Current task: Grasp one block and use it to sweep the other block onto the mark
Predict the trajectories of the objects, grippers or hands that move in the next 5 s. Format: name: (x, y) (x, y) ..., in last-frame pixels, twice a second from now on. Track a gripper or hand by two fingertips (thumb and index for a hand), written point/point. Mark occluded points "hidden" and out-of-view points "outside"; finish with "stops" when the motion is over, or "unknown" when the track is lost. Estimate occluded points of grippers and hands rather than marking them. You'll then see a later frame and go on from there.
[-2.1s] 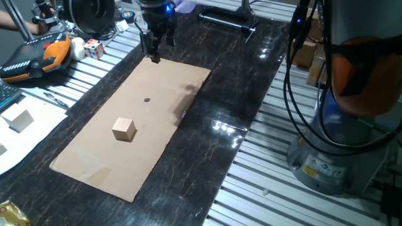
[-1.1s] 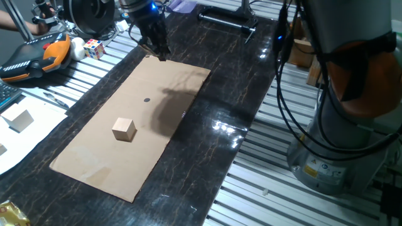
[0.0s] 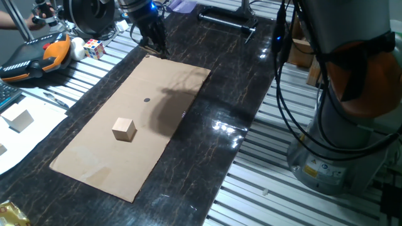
black two-finger gripper: (164, 58)/(167, 54) (164, 58)/(167, 54) (164, 59)/(167, 54) (158, 61)/(163, 54) (141, 74)/(148, 63) (128, 95)/(138, 82) (117, 117)/(131, 99) (117, 120)/(128, 99) (115, 122)/(128, 101) (114, 128)/(128, 107) (115, 132)/(129, 112)
operator's hand: (46, 18)/(51, 9) (40, 9)/(46, 2) outside outside outside (19, 16)/(24, 6) (17, 15)/(23, 6) (18, 8)/(23, 2) (18, 9)/(25, 3) (19, 11)/(26, 4) (21, 13)/(28, 5)

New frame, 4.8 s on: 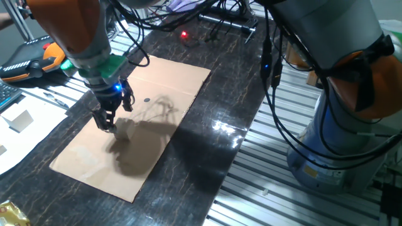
wooden cube: (124, 129) (125, 129) (125, 129) (125, 129) (125, 126) (127, 112) (134, 94) (143, 89) (146, 88) stops
black two-finger gripper: (114, 132)/(129, 111) (116, 133)/(129, 114) (119, 135)/(130, 117) (122, 136)/(131, 119) (122, 134)/(130, 117) (123, 118)/(132, 103) (128, 98)/(139, 85) (137, 93)/(148, 81) (140, 92)/(151, 79) stops
operator's hand: (20, 13)/(26, 5) (23, 13)/(30, 5) (26, 14)/(33, 5) (29, 15)/(36, 6) (28, 13)/(35, 4) (26, 8)/(33, 1) outside outside outside (25, 4)/(31, 0) (25, 5)/(31, 1)

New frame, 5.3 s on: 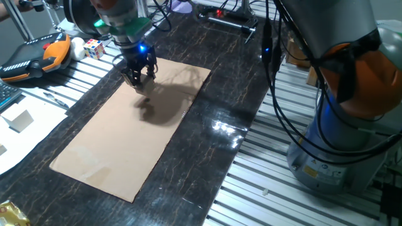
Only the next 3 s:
wooden cube: (144, 85) (144, 87) (144, 90) (144, 93) stops
black two-finger gripper: (139, 89)/(151, 77) (139, 91)/(151, 80) (139, 93)/(151, 82) (137, 95)/(151, 84) (135, 95)/(151, 83) (136, 91)/(147, 82) (138, 85)/(143, 81)

